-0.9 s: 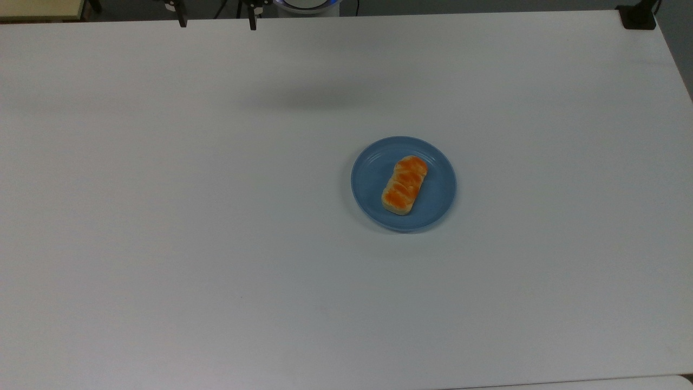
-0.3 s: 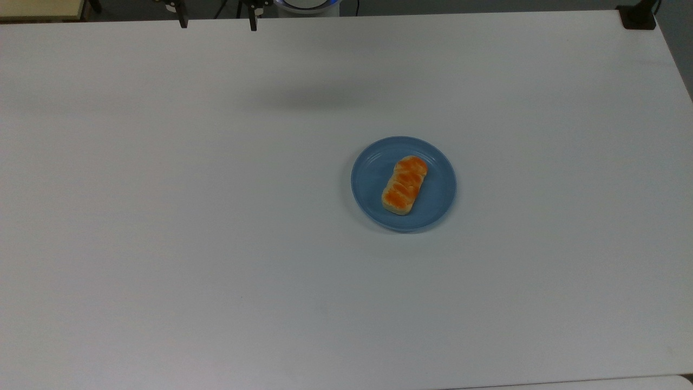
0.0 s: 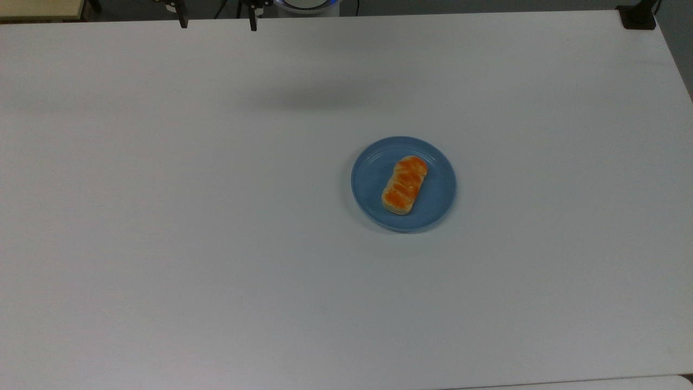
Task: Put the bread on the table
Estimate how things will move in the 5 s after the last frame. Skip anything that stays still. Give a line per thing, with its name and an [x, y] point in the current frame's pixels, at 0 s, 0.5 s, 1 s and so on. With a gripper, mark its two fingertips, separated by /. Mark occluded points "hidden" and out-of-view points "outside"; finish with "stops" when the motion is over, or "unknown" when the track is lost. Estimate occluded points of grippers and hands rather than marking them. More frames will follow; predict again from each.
toasted bread: [405, 185] [405, 185] [405, 185] [405, 185] [405, 185] [405, 185] [406, 186] [404, 187] [400, 189] [363, 171] [269, 126]
gripper: [191, 25]/[253, 28] [195, 26]/[257, 28] [196, 27]/[258, 28] [205, 31]/[267, 32] [312, 101]/[365, 107] [347, 141]/[395, 152] [372, 169]/[416, 183] [385, 178]/[418, 189] [397, 186]/[407, 189] [375, 177]/[380, 178] [263, 124]/[268, 123]

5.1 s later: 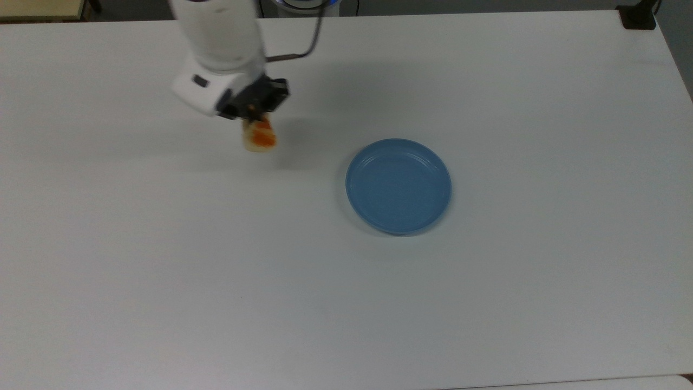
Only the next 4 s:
toasted bread: [258, 122] [189, 104] [120, 97] stops
gripper: [252, 121]/[257, 120] [184, 107]/[189, 105] [116, 100]/[120, 99] [113, 106]/[118, 105] [86, 92]/[122, 82] [73, 65]/[117, 57] [81, 17]/[126, 24] outside outside

